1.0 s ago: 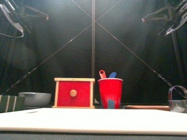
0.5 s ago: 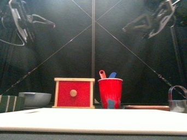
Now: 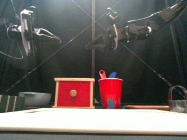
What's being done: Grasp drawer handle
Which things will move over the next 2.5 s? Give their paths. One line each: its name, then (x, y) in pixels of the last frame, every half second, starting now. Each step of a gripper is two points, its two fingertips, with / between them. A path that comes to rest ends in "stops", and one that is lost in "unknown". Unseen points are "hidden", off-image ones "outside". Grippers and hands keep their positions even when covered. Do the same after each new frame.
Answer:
left gripper: (61, 40)/(60, 42) (70, 64)/(69, 67) (78, 74)/(76, 76) (77, 79)/(67, 94) (82, 86)/(69, 102) (84, 88)/(72, 104)
right gripper: (85, 46)/(86, 49) (72, 68)/(73, 70) (71, 77)/(72, 79) (72, 78)/(73, 79) stops

